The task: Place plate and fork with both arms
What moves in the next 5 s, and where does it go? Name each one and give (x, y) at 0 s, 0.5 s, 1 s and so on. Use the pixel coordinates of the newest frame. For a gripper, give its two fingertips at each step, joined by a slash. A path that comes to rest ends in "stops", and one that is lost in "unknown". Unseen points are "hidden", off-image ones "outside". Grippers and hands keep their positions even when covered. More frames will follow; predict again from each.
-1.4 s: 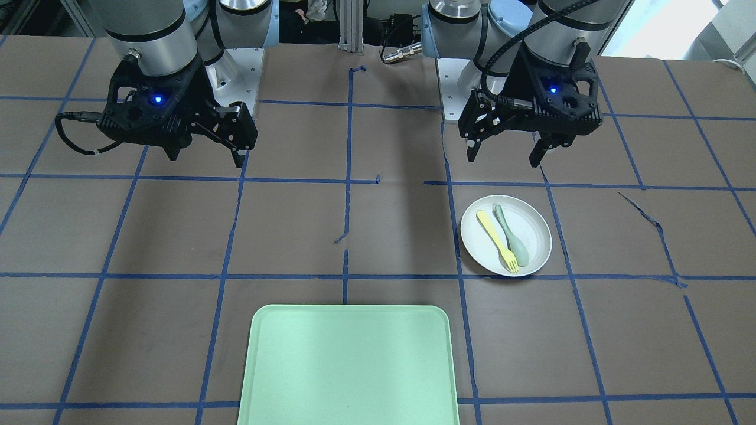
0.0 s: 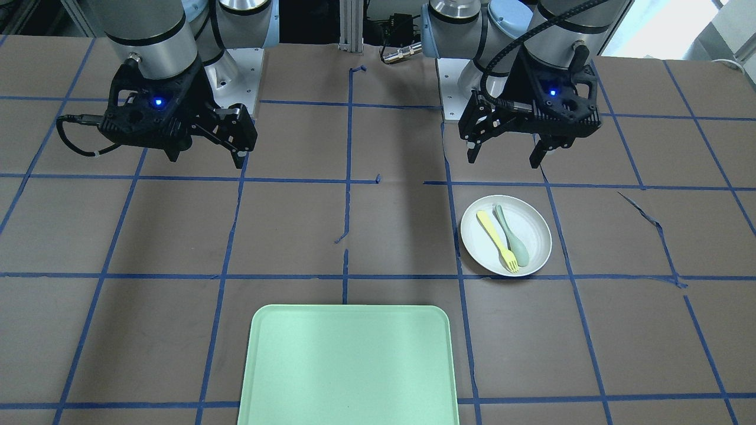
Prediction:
white round plate: (506, 236) (506, 236) (506, 236) (506, 236) (506, 236) (506, 236) (508, 237) (476, 265) (442, 295) (411, 327) (388, 363)
yellow plastic fork: (497, 241) (497, 241) (497, 241) (497, 241) (497, 241) (497, 241) (499, 243) (468, 270) (435, 299) (405, 330) (382, 367)
pale green spoon: (512, 236) (512, 236) (512, 236) (512, 236) (512, 236) (512, 236) (514, 237) (484, 264) (452, 292) (423, 324) (402, 361)
robot's left gripper: (529, 165)/(473, 159) (528, 165)/(472, 159) (532, 168)/(476, 163) (572, 216)/(526, 218) (566, 230)/(534, 232) (552, 235)/(532, 236) (542, 238)/(538, 238) (538, 245)/(536, 245) (513, 273)/(512, 273) (442, 350)/(440, 349) (422, 386)/(420, 385)

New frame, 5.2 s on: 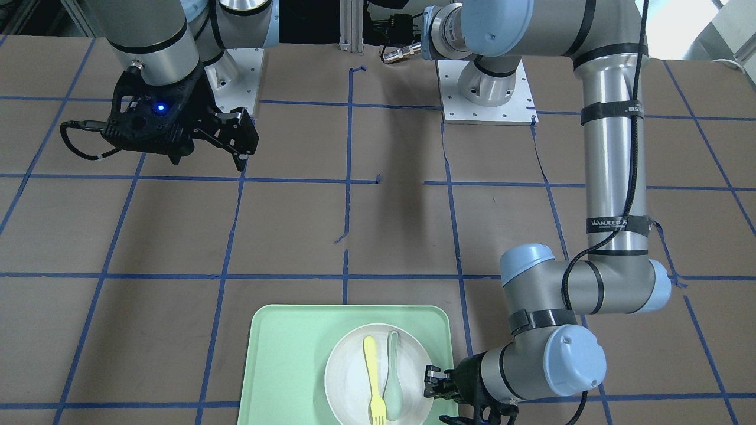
robot's left gripper: (426, 392)/(424, 391) (437, 394)/(435, 393) (428, 393)/(426, 393) (434, 400)/(418, 396) (496, 371)/(448, 362) (535, 244)/(477, 244) (511, 184)/(456, 185) stops
robot's right gripper: (240, 165)/(180, 158) (241, 165)/(181, 158) (241, 165)/(181, 158) (241, 165)/(181, 158) (241, 164)/(181, 157) (239, 164)/(179, 157) (230, 171)/(169, 161) (249, 208)/(190, 198) (331, 316)/(275, 316) (372, 341)/(324, 345) (384, 352)/(348, 356)

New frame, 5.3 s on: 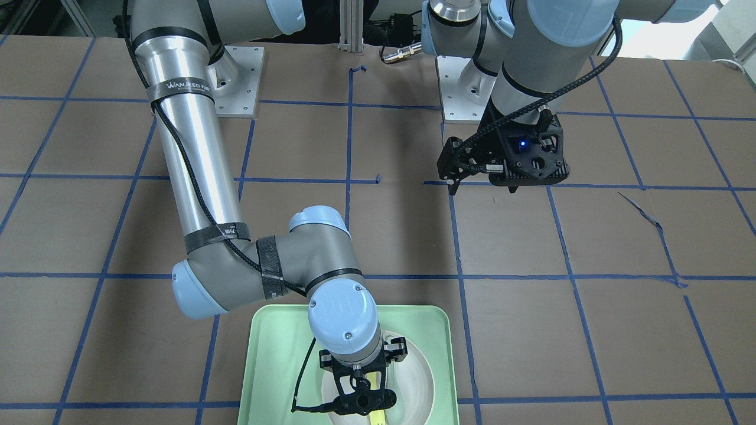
yellow plastic fork: (373, 387) (373, 387) (373, 387) (372, 388) (345, 388) (299, 388) stops
robot's right gripper: (384, 360)/(351, 364) (377, 361)/(353, 364) (373, 361)/(356, 363) (371, 361)/(359, 362) (360, 362)/(348, 362) (307, 360)/(295, 359) (306, 356)/(289, 356) (295, 317)/(243, 317) (227, 213)/(167, 211) (215, 167)/(153, 165) (216, 162)/(155, 160)

